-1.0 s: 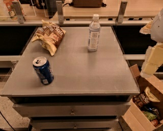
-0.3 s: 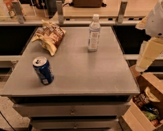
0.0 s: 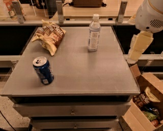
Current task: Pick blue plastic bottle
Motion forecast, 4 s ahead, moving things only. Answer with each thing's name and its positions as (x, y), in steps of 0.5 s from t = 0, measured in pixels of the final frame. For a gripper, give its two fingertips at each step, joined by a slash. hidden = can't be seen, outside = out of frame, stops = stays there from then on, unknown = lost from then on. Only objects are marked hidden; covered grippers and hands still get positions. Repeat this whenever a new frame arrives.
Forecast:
clear plastic bottle with blue label: (94, 34) (94, 34) (94, 34) (94, 34) (94, 34) (93, 34) (90, 34) (88, 32) (87, 27)
robot gripper: (131, 62)/(128, 22) (120, 55)/(120, 21) (112, 51)/(114, 21) (106, 50)/(110, 24) (100, 48)/(104, 26) (92, 47)/(97, 28) (86, 43)/(90, 29) (84, 41)/(87, 30) (83, 36)/(86, 26)

